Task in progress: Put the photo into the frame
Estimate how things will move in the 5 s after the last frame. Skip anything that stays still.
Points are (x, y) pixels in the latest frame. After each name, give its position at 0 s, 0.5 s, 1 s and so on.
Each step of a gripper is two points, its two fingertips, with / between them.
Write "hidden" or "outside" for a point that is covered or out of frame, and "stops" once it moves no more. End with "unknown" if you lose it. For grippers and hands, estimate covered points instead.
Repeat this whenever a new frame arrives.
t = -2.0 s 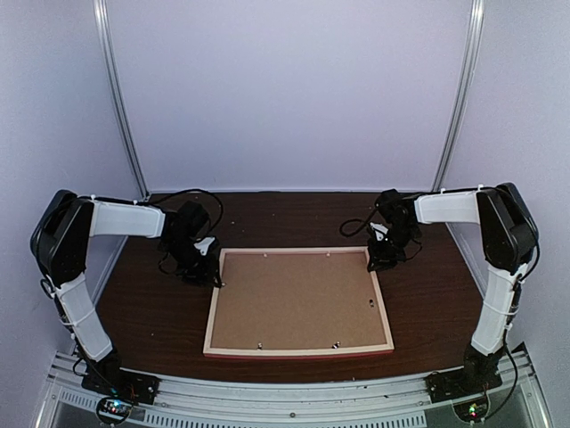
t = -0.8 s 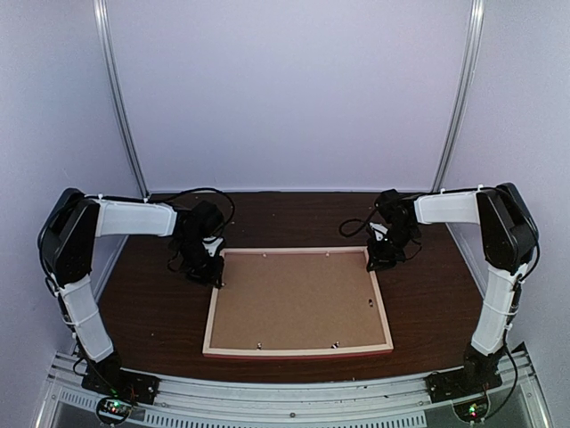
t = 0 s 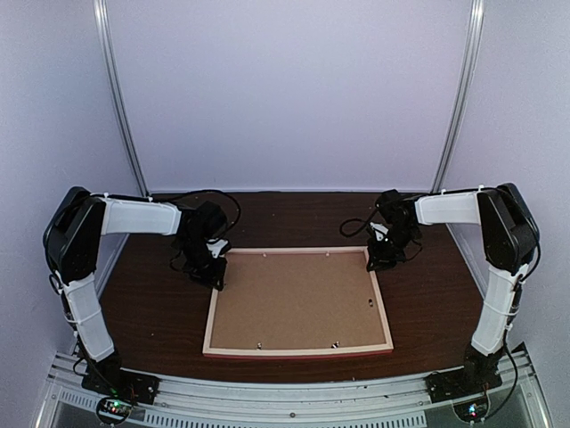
robot's left gripper: (210, 286)/(220, 288) (210, 280)/(226, 283) (205, 273)/(223, 276) (203, 277)/(221, 282) (206, 285)/(225, 290) (210, 282)/(229, 287) (215, 277)/(229, 281) stops

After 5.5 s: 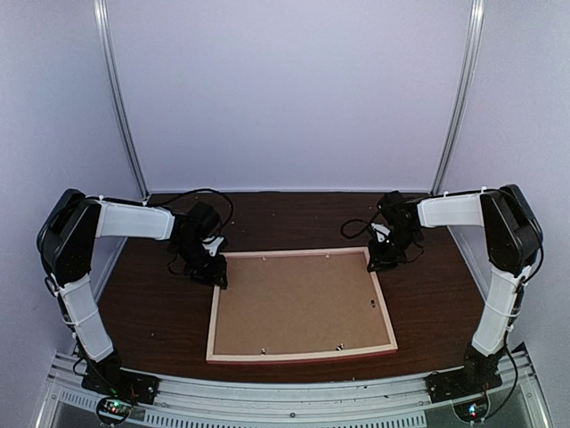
robot's left gripper: (214, 285)/(227, 286) (206, 288)/(225, 290) (210, 297)/(221, 298) (215, 298)/(223, 298) stops
robot's right gripper: (369, 271)/(373, 271) (369, 271)/(373, 271) (369, 271)/(374, 271) (369, 273)/(379, 274) (369, 271)/(383, 271) (371, 297)/(385, 296) (369, 300)/(382, 300) (371, 303)/(384, 302) (373, 304)/(384, 302) stops

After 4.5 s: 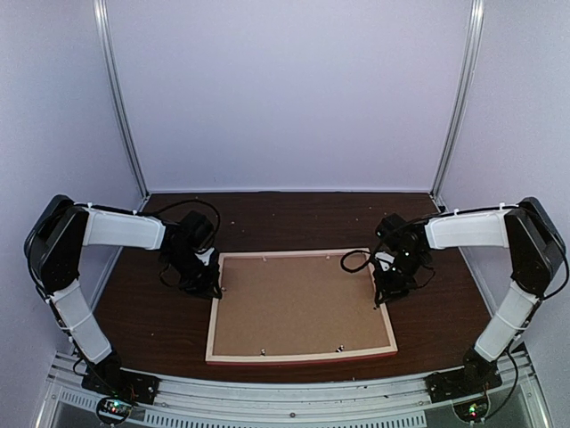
pink picture frame: (298, 300) (298, 300) (298, 300) (287, 289) (276, 277) (273, 275) stops
robot's left gripper: (216, 298)/(221, 297) (216, 298)/(221, 297) (211, 293)/(229, 293) (218, 273)/(238, 279) (288, 289)/(301, 305) (303, 311)/(308, 325) (303, 317)/(305, 323) (304, 318)/(305, 322) (305, 314)/(306, 318) stops
robot's right gripper: (377, 303)/(384, 302) (377, 304)/(383, 303) (376, 303)/(383, 302) (369, 293)/(374, 293) (348, 269)/(355, 270) (355, 268)/(367, 269) (362, 282)/(374, 284) (359, 286)/(372, 290) (355, 290)/(368, 295) (351, 291)/(361, 298) (351, 290)/(357, 294)

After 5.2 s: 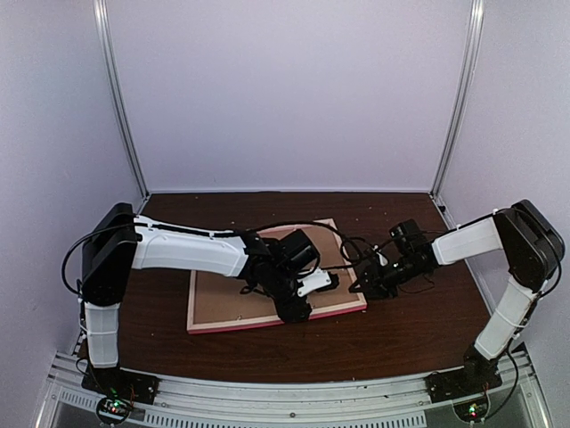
pink picture frame: (271, 271) (268, 267) (267, 263) (266, 259) (267, 254) (269, 246) (282, 227) (264, 200) (257, 220) (252, 238) (254, 248)
robot's left gripper: (299, 301)/(306, 320) (288, 289)/(296, 319) (276, 281)/(280, 305) (276, 282)/(277, 295) (276, 274)/(277, 286) (284, 256)/(285, 264) (293, 210)/(296, 220) (267, 173)/(272, 178) (262, 179)/(267, 182) (258, 192)/(261, 196) (267, 205)/(269, 210)
robot's right gripper: (351, 290)/(356, 295) (349, 283)/(354, 287) (348, 277)/(353, 281) (348, 274)/(353, 279) (346, 257)/(360, 270) (369, 209)/(382, 224) (379, 200)/(392, 216) (385, 195)/(397, 210) (385, 194)/(398, 209) (376, 182)/(387, 191) (356, 188)/(363, 182)

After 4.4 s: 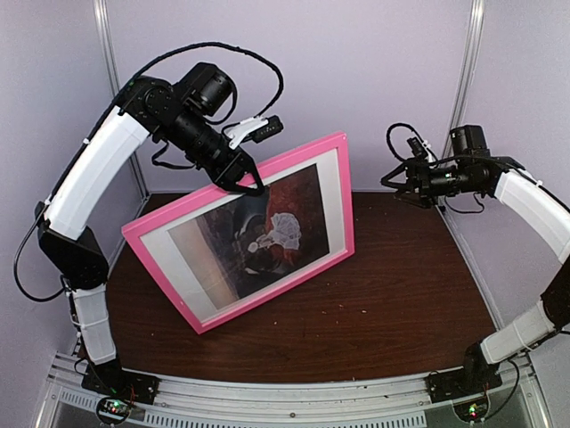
pink picture frame: (252, 235) (253, 245) (255, 255) (257, 262) (259, 265) (267, 262) (284, 245) (291, 246) (293, 253) (295, 262) (299, 265)
robot's left gripper: (258, 188)/(262, 192) (265, 203)/(268, 207) (270, 213)/(272, 217) (271, 216)/(273, 220) (270, 218)/(272, 222) (265, 197)/(277, 215) (228, 159)/(254, 180) (208, 154)/(240, 171) (208, 187)/(240, 202) (210, 193)/(242, 207) (209, 206)/(240, 221)
robot's right gripper: (381, 182)/(394, 195) (360, 187)/(368, 184) (344, 194)/(347, 183) (343, 206)/(343, 198) (344, 208)/(344, 202) (348, 209)/(348, 207) (357, 200)/(359, 201) (369, 210)/(372, 214) (370, 235)/(372, 240) (372, 257)/(375, 266) (375, 258)/(383, 273)

